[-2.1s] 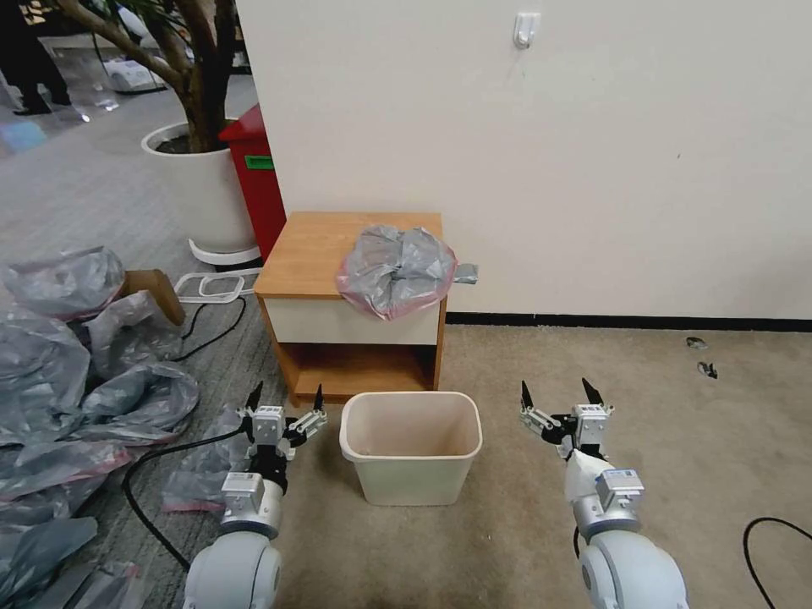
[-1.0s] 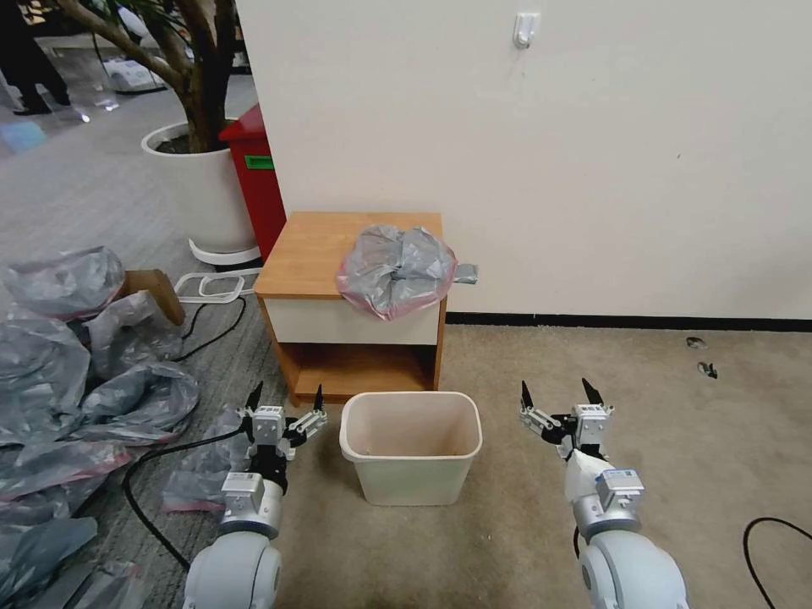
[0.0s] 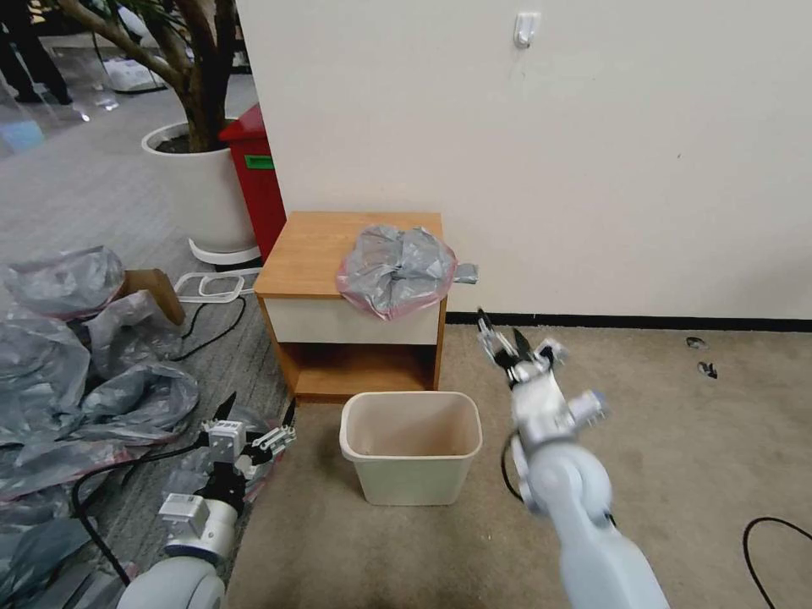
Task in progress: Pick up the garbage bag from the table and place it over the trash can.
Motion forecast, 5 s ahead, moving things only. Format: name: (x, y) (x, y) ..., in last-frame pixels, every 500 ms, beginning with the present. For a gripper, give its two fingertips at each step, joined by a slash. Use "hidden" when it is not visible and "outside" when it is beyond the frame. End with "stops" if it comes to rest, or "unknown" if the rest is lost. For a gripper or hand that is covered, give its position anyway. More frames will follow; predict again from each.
gray garbage bag: (398, 271) (398, 271) (398, 271) (401, 273) (387, 287) (361, 356) (367, 420) stops
robot's left gripper: (236, 397)/(294, 401) (228, 404)/(287, 407) (227, 406)/(286, 409) (228, 410)/(287, 413) (227, 408)/(286, 410) (198, 383)/(261, 380) (202, 386)/(265, 383) (225, 391)/(285, 392) (295, 390)/(345, 408) (311, 392)/(358, 396) (302, 405)/(350, 410)
robot's right gripper: (511, 326)/(479, 305) (484, 296)/(465, 267) (470, 284)/(459, 265) (465, 274)/(464, 272) (456, 272)/(456, 272) (425, 353)/(425, 353) (431, 410)/(431, 410) (445, 412)/(437, 408) (472, 416)/(440, 404) (506, 413)/(460, 392) (520, 421)/(474, 398)

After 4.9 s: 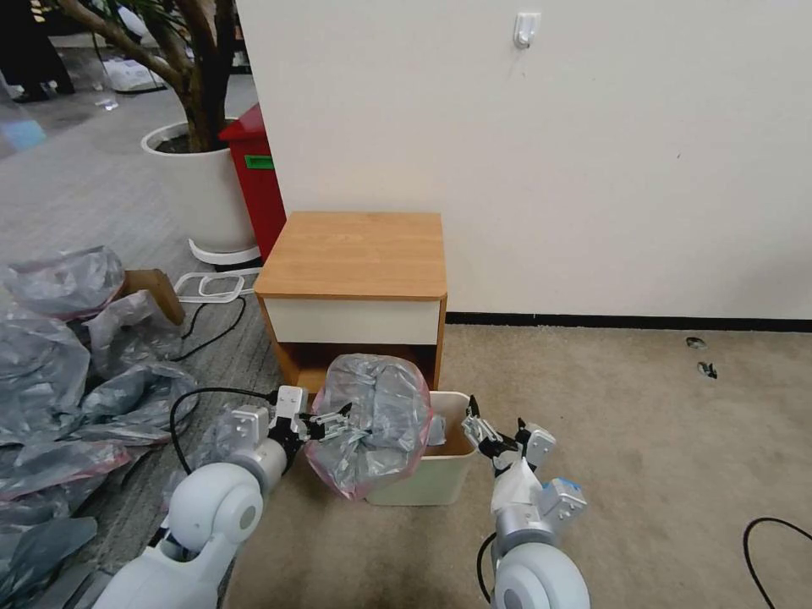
gray garbage bag: (370, 422) (382, 424) (385, 424) (383, 429) (368, 419) (360, 410) (363, 413) (366, 414) (365, 415) (368, 414) (380, 407)
beige trash can: (411, 447) (411, 447) (411, 447) (412, 454) (402, 437) (398, 421) (403, 426) (405, 426) (402, 424) (398, 422) (394, 419)
robot's left gripper: (302, 401)/(351, 406) (325, 411)/(370, 417) (342, 418)/(372, 421) (355, 423)/(360, 423) (328, 395)/(330, 395) (334, 390)/(336, 390) (335, 390)/(337, 391) (337, 390)/(338, 390) (330, 390)/(332, 390) (324, 391)/(326, 391) (321, 377)/(323, 378)
robot's right gripper: (519, 421)/(473, 398) (530, 419)/(483, 396) (535, 422)/(487, 398) (532, 421)/(485, 397) (482, 399)/(433, 387) (416, 412)/(367, 411) (427, 405)/(382, 402) (409, 403)/(388, 402) (399, 399)/(399, 399) (399, 391)/(399, 391) (454, 375)/(454, 375)

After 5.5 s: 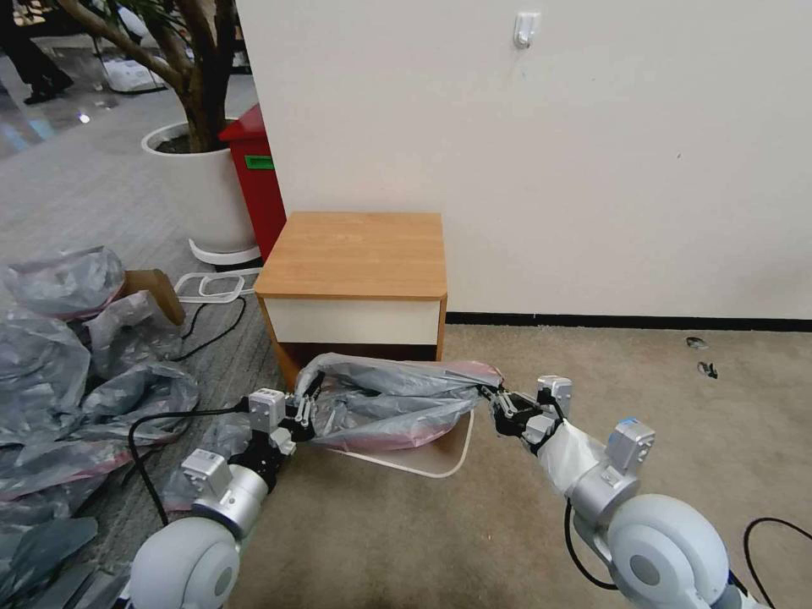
gray garbage bag: (392, 401) (378, 382) (372, 377) (377, 379) (380, 381) (381, 381) (368, 381) (359, 380) (362, 381) (367, 384) (372, 386)
beige trash can: (390, 415) (376, 396) (372, 390) (377, 393) (379, 395) (379, 395) (368, 387) (358, 378) (359, 377) (363, 378) (366, 379)
robot's left gripper: (319, 372)/(321, 372) (305, 364)/(307, 364) (302, 366)/(304, 366) (308, 370)/(309, 370) (310, 369)/(312, 369) (308, 369)/(310, 369) (297, 369)/(298, 369) (287, 362)/(289, 361) (293, 370)/(295, 369) (290, 372)/(291, 371) (296, 374)/(298, 373)
robot's right gripper: (477, 375)/(477, 375) (503, 378)/(485, 380) (474, 396)/(434, 389) (431, 416)/(385, 413) (433, 407)/(391, 403) (420, 400)/(400, 398) (407, 403)/(407, 403) (411, 419)/(411, 419) (448, 404)/(448, 404) (496, 384)/(465, 396) (498, 359)/(442, 380)

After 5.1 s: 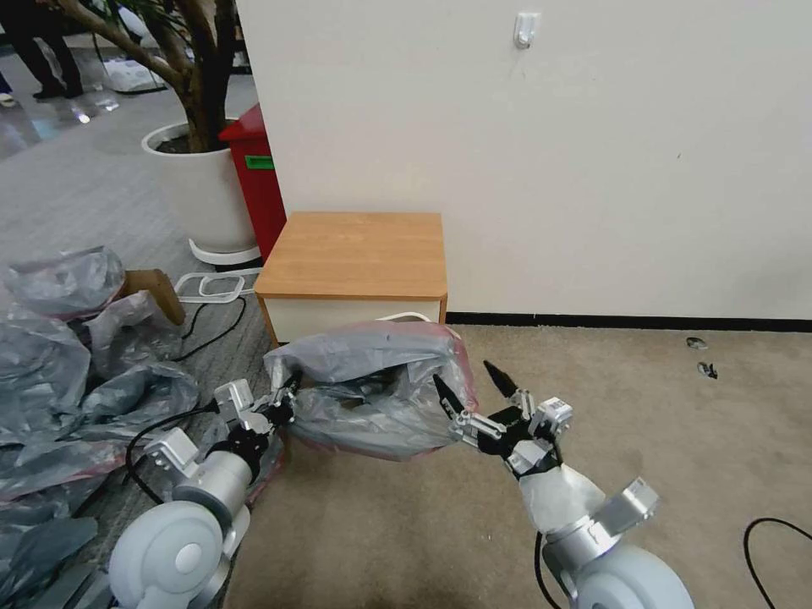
gray garbage bag: (373, 387) (377, 391) (374, 387) (379, 387) (391, 382) (400, 379) (402, 383) (398, 381) (357, 372) (362, 404) (378, 425)
beige trash can: (367, 379) (373, 384) (372, 383) (377, 384) (390, 386) (400, 387) (403, 387) (398, 385) (357, 377) (362, 407) (378, 428)
robot's left gripper: (299, 374)/(300, 374) (303, 378)/(304, 378) (302, 379)/(304, 378) (306, 380)/(307, 380) (316, 376)/(317, 375) (330, 377)/(331, 376) (335, 373)/(336, 373) (328, 372)/(330, 371) (288, 375)/(290, 374) (294, 394)/(296, 393) (313, 401)/(315, 401)
robot's right gripper: (487, 364)/(437, 380) (471, 361)/(442, 361) (462, 353)/(453, 353) (462, 350)/(462, 350) (480, 343)/(480, 343) (485, 337)/(485, 337) (492, 360)/(492, 360) (498, 370)/(494, 370) (532, 364)/(498, 366) (487, 313)/(456, 335) (426, 400)/(425, 400)

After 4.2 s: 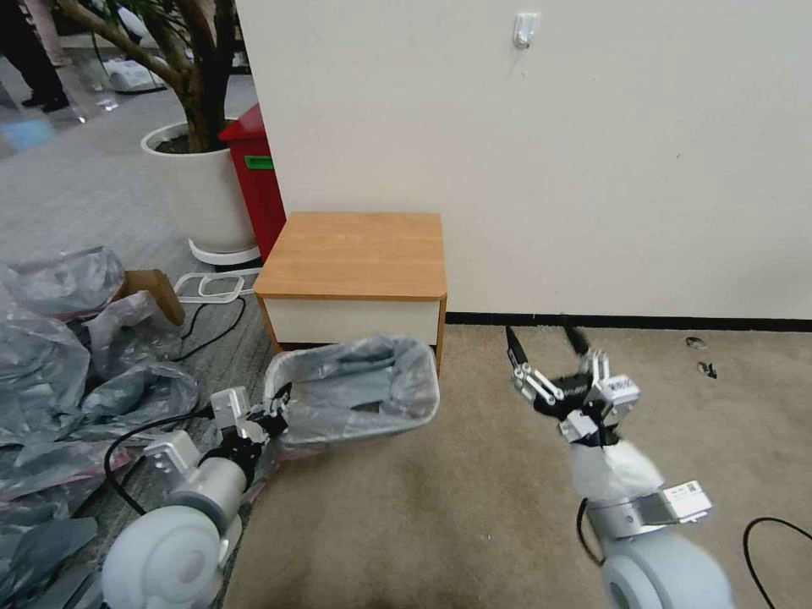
gray garbage bag: (353, 391) (369, 412) (381, 426) (385, 428) (389, 435) (395, 448) (400, 461) (404, 469) stops
beige trash can: (353, 395) (369, 415) (381, 428) (387, 430) (390, 438) (396, 451) (401, 464) (405, 473) (407, 476) stops
robot's left gripper: (287, 387)/(289, 387) (303, 397)/(305, 397) (317, 401)/(319, 401) (322, 403)/(324, 403) (322, 401)/(324, 401) (316, 402)/(318, 403) (335, 426)/(337, 426) (341, 460)/(343, 460) (344, 465)/(345, 465) (333, 464)/(356, 461) (302, 421)/(351, 424)
robot's right gripper: (564, 310)/(507, 324) (453, 342)/(442, 355) (408, 419)/(408, 419) (391, 423)/(391, 423) (378, 429)/(378, 430) (385, 420)/(385, 420) (460, 354)/(454, 358) (514, 368)/(475, 375) (515, 367)/(456, 380) (510, 366)/(452, 381) (514, 372)/(456, 386)

